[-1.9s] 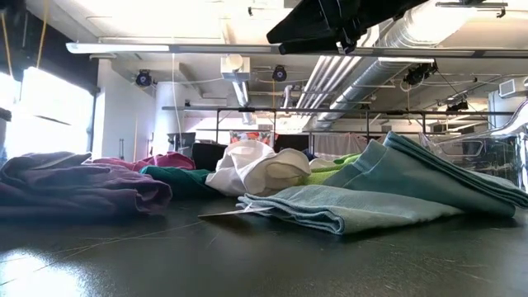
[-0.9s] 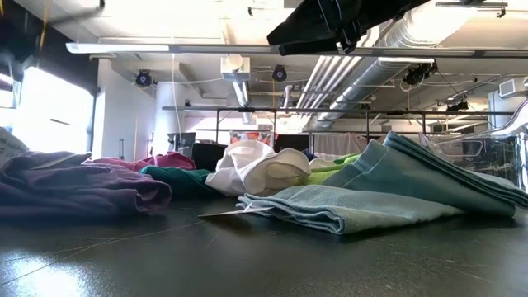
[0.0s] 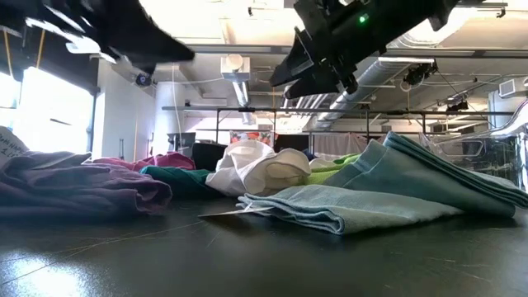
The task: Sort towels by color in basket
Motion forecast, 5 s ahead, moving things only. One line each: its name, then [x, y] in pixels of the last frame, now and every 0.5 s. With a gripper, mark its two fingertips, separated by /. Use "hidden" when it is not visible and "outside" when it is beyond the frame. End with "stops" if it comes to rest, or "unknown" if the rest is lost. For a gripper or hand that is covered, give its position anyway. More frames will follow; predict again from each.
white towel: [258, 170] [258, 170] [257, 179] [341, 113] [425, 48] [494, 116] [507, 159] [507, 164] stops
lime green towel: [327, 176] [327, 176] [327, 176] [327, 176] [327, 176] [327, 176] [327, 176] [327, 176] [349, 157] [403, 110] [454, 83]
light blue towel: [388, 189] [388, 189] [388, 189] [388, 189] [388, 189] [388, 189] [388, 189] [388, 189] [391, 189] [398, 189] [404, 190]
left gripper: [195, 54]/[191, 59] [204, 70]/[200, 75] [193, 95]/[190, 100] [189, 101]/[186, 106] [186, 107]/[182, 112] [185, 108]/[181, 113] [189, 103]/[186, 107] stops
right gripper: [270, 83]/[285, 96] [253, 118]/[266, 127] [241, 175]/[262, 173] outside outside [505, 118]/[512, 116] [441, 79]/[453, 81] [357, 120]/[368, 121] [331, 137]/[340, 137] [392, 83]/[401, 84] [449, 53]/[458, 55]

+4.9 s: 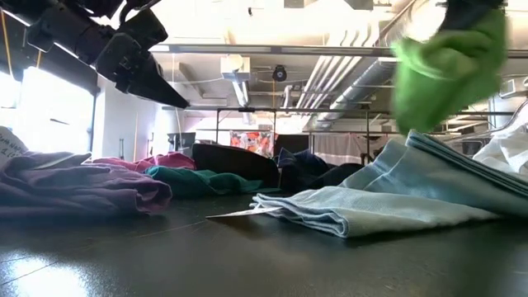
white towel: [508, 165] [509, 173] [510, 179] hidden hidden [507, 184] stops
lime green towel: [447, 73] [481, 126] [498, 147] [502, 153] [506, 163] [501, 157] [501, 157] [500, 158] [495, 160] stops
light blue towel: [404, 190] [404, 190] [404, 190] [404, 190] [404, 190] [404, 190] [404, 190] [411, 200] [371, 132] [441, 128] [483, 128]
right gripper: [441, 40]/[450, 41] [481, 109]/[489, 109] [496, 129]/[510, 129] [499, 138]/[515, 138] [504, 160]/[519, 160] [456, 91]/[470, 92] [349, 61]/[393, 74] [394, 183]/[424, 195] [327, 107]/[337, 112] [439, 93]/[447, 95] [506, 97]/[514, 96]

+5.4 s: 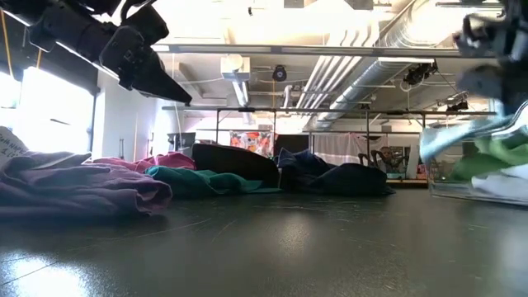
lime green towel: [495, 158] [495, 157] [496, 157] [496, 159] [495, 163] [495, 163] [490, 169] [488, 171] [488, 175] stops
light blue towel: [483, 132] [487, 133] [491, 133] [493, 137] [492, 144] [493, 147] [488, 149] [487, 149] [484, 153] stops
right gripper: [507, 120]/[516, 119] [497, 119]/[511, 117] [487, 117]/[506, 115] [467, 123]/[489, 121] [463, 127]/[479, 127] [525, 114]/[526, 117] [525, 111]/[526, 114] [495, 125]/[501, 125] [480, 127]/[496, 124] [467, 147]/[487, 143] [454, 134]/[474, 132]

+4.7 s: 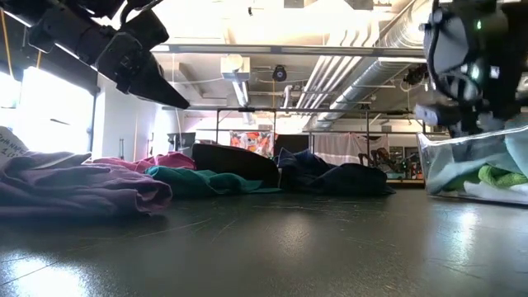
navy blue towel: [331, 175] [331, 175] [331, 175] [331, 173] [334, 166] [333, 148] [286, 133] [258, 121] [275, 130] [280, 132] [234, 111]
left gripper: [191, 105]/[186, 109] [191, 105]/[186, 109] [191, 104]/[187, 109] [192, 101]/[187, 105] [192, 92]/[189, 97] [209, 61]/[206, 66] [235, 49]/[233, 56] [247, 66]/[243, 75] [266, 71]/[262, 81] [269, 70]/[265, 80] [213, 43]/[209, 50]
right gripper: [460, 161]/[480, 157] [450, 116]/[470, 115] [344, 103]/[366, 105] [320, 150]/[337, 150] [328, 142]/[339, 143] [313, 90]/[320, 95] [268, 40]/[274, 45] [234, 1]/[240, 2] [229, 7]/[234, 12] [228, 20]/[233, 28] [248, 60]/[253, 67]

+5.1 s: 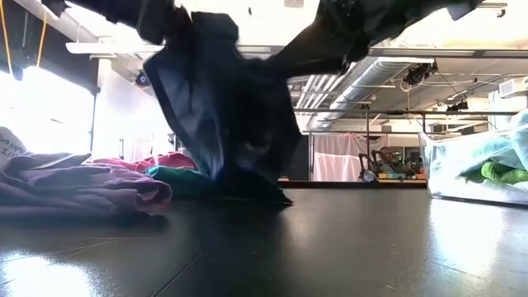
navy blue towel: [224, 107] [221, 103] [217, 97] [194, 96] [170, 103] [183, 113] [214, 129] [233, 138] [233, 130] [238, 118] [236, 101]
left gripper: [202, 37]/[198, 44] [198, 23]/[193, 30] [192, 10]/[188, 16] [185, 6]/[181, 13] [182, 32]/[177, 38] [177, 74]/[171, 80] [174, 66]/[170, 74] [190, 30]/[190, 44] [213, 34]/[210, 52] [233, 49]/[227, 67] [232, 47]/[228, 54]
right gripper: [252, 68]/[257, 75] outside outside [199, 42]/[206, 57] [186, 56]/[193, 67] [217, 66]/[223, 72] [254, 79]/[259, 85] [260, 78]/[264, 84] [244, 50]/[248, 57] [231, 20]/[235, 28] [235, 13]/[241, 22]

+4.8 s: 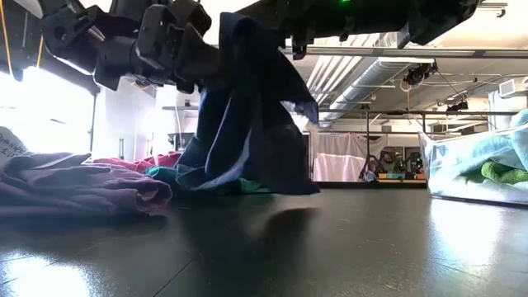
navy blue towel: [248, 116] [219, 78] hidden [16, 45] [14, 63] [2, 116] [2, 116] [8, 96] [36, 86] [65, 116] [66, 119]
left gripper: [243, 64]/[239, 73] [214, 21]/[210, 27] outside outside outside outside outside outside outside outside outside
right gripper: [229, 17]/[233, 24] [245, 7]/[254, 20] [252, 23]/[258, 35] [254, 21]/[259, 35] [256, 17]/[261, 33] [256, 14]/[261, 30] [253, 6]/[257, 21] [250, 3]/[255, 17] [250, 5]/[255, 19] [250, 8]/[254, 22] [249, 14]/[254, 28]

